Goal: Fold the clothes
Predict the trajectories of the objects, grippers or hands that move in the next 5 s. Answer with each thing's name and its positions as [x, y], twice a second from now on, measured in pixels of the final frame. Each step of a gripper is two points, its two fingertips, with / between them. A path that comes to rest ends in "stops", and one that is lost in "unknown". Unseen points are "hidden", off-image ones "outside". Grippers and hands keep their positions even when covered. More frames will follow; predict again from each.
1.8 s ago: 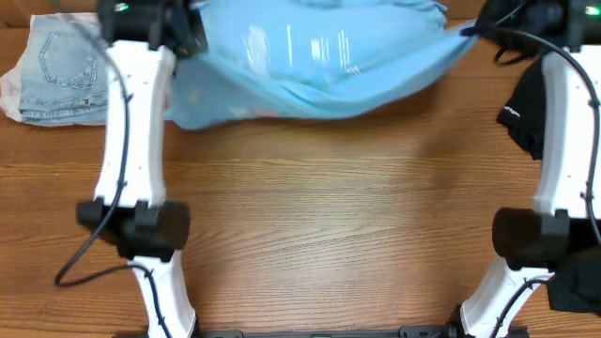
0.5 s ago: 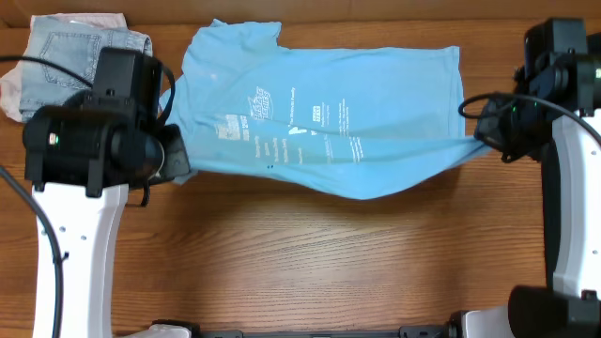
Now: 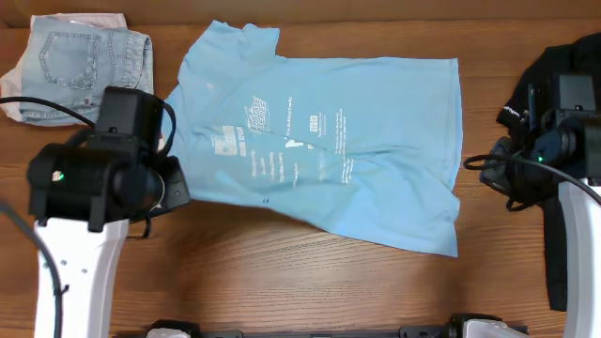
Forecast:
light blue t-shirt: [315, 139] [315, 139] [314, 140] [313, 142] [313, 142] [313, 143] [316, 146] [319, 150] stops
robot's left gripper: [163, 195]/[163, 194] [168, 202]/[171, 201] [168, 198]/[172, 196] [163, 196]/[180, 189] [161, 193]/[182, 185] [160, 193]/[184, 184] [182, 210]/[231, 196] [206, 227]/[250, 214] [199, 231]/[240, 221] [214, 229]/[251, 218] [208, 238]/[241, 230]
robot's right gripper: [497, 182]/[497, 182] [459, 184]/[481, 199] [449, 207]/[479, 242] [455, 234]/[476, 265] [444, 238]/[458, 263] [449, 254]/[449, 254] [490, 228]/[490, 228] [510, 228]/[511, 228] stops

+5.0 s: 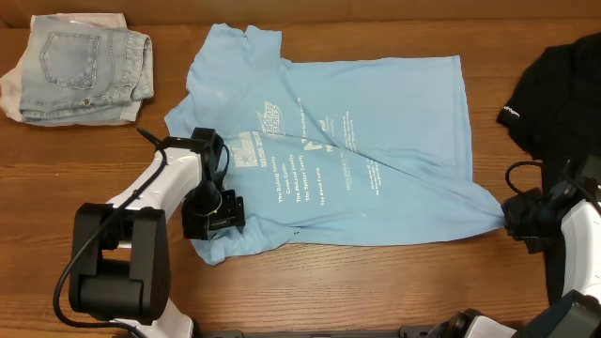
light blue t-shirt: [319, 150] [319, 150] [318, 145] [317, 139] [317, 134] [316, 130] stops
robot's left gripper: [208, 238]/[241, 230] [221, 235]/[225, 234] [220, 215]/[221, 214] [214, 185]/[215, 185] [212, 156]/[212, 156] [206, 138]/[207, 138] [205, 127]/[207, 127] [204, 114]/[213, 112] [203, 142]/[231, 135] [241, 179]/[241, 179] [228, 183]/[228, 183]
robot's right gripper: [507, 225]/[507, 225] [507, 224]/[507, 225] [507, 226]/[507, 227] [520, 200]/[520, 200] [496, 183]/[496, 183] [497, 158]/[497, 158] [502, 142]/[502, 142] [483, 121]/[484, 122] [486, 119]/[510, 147] [465, 154]/[465, 154] [457, 169]/[457, 169]

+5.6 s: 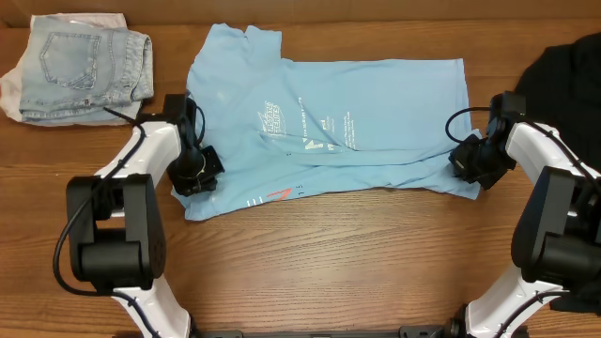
light blue t-shirt: [316, 127] [312, 135] [290, 153] stops
robot's left gripper: [214, 188]/[214, 188] [196, 210]/[196, 210] [154, 210]/[158, 205] [180, 200]/[216, 180] [220, 189]/[263, 180] [218, 187]/[262, 179] [218, 187]/[262, 179] [218, 188]/[262, 179] [217, 188]/[261, 179] [219, 182]/[262, 173] [223, 179]/[264, 170]
robot's right gripper: [459, 176]/[459, 176] [466, 188]/[466, 188] [483, 186]/[483, 186] [408, 167]/[439, 183] [395, 174]/[420, 186] [400, 177]/[423, 192] [403, 173]/[418, 183] [404, 172]/[418, 182] [409, 174]/[414, 178] [412, 160]/[417, 164] [414, 143]/[442, 166]

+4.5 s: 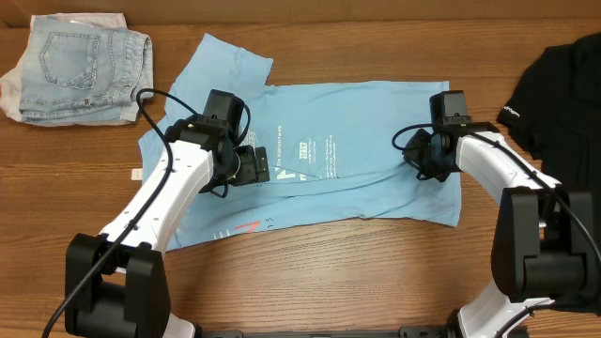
robot's left gripper: [219, 182]/[262, 173] [223, 179]/[264, 170] [226, 177]/[261, 170] [213, 180]/[253, 171] [211, 181]/[253, 172] stops
robot's right gripper: [412, 160]/[417, 164] [414, 143]/[442, 166] [375, 174]/[375, 174] [339, 190]/[339, 190] [328, 196]/[329, 196] [322, 196]/[323, 196] [324, 199]/[324, 200] [332, 191]/[332, 191] [332, 174]/[333, 174] [350, 130]/[354, 132] [357, 171]/[357, 171]

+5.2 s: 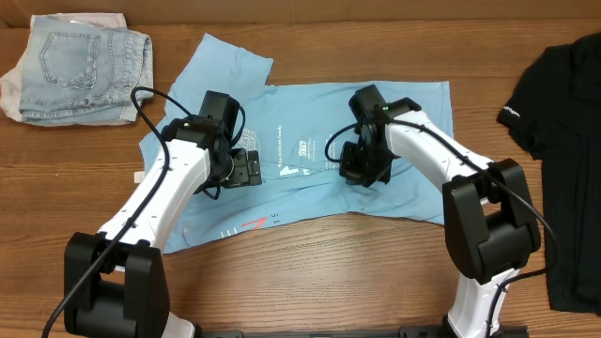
robot's left gripper: [207, 184]/[252, 177] [207, 184]/[252, 177] [207, 183]/[252, 176] [208, 182]/[252, 175] [208, 182]/[252, 175] [207, 182]/[252, 176] [207, 182]/[252, 176] [213, 180]/[257, 173] [239, 185]/[240, 184] [228, 205]/[228, 205] [212, 208]/[212, 208]
robot's right gripper: [350, 184]/[350, 184] [350, 186]/[350, 186] [340, 164]/[341, 164] [348, 172]/[348, 172] [330, 188]/[332, 189] [328, 188]/[330, 189] [322, 173]/[325, 174] [330, 161]/[337, 163] [401, 154]/[433, 165] [416, 175]/[421, 176] [428, 190]/[428, 190]

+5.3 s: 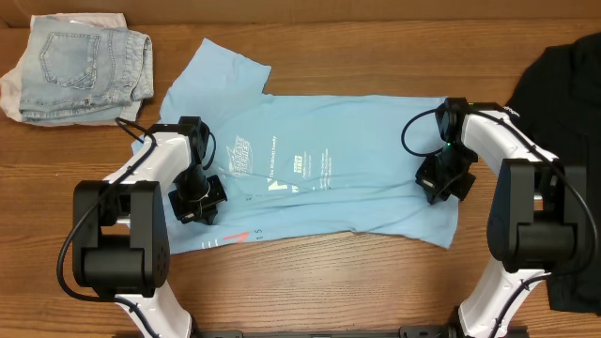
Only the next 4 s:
robot's left gripper: [209, 223]/[209, 223] [213, 210]/[218, 208] [174, 117]/[222, 107] [160, 75]/[204, 70] [176, 92]/[215, 91] [166, 77]/[206, 74] [173, 82]/[211, 79] [191, 80]/[192, 79] [191, 82]/[192, 82]
robot's right gripper: [433, 203]/[433, 203] [453, 200]/[453, 200] [437, 115]/[479, 138] [421, 102]/[462, 123] [416, 127]/[458, 146] [416, 130]/[457, 149] [416, 131]/[457, 149] [424, 121]/[465, 136] [442, 77]/[486, 93]

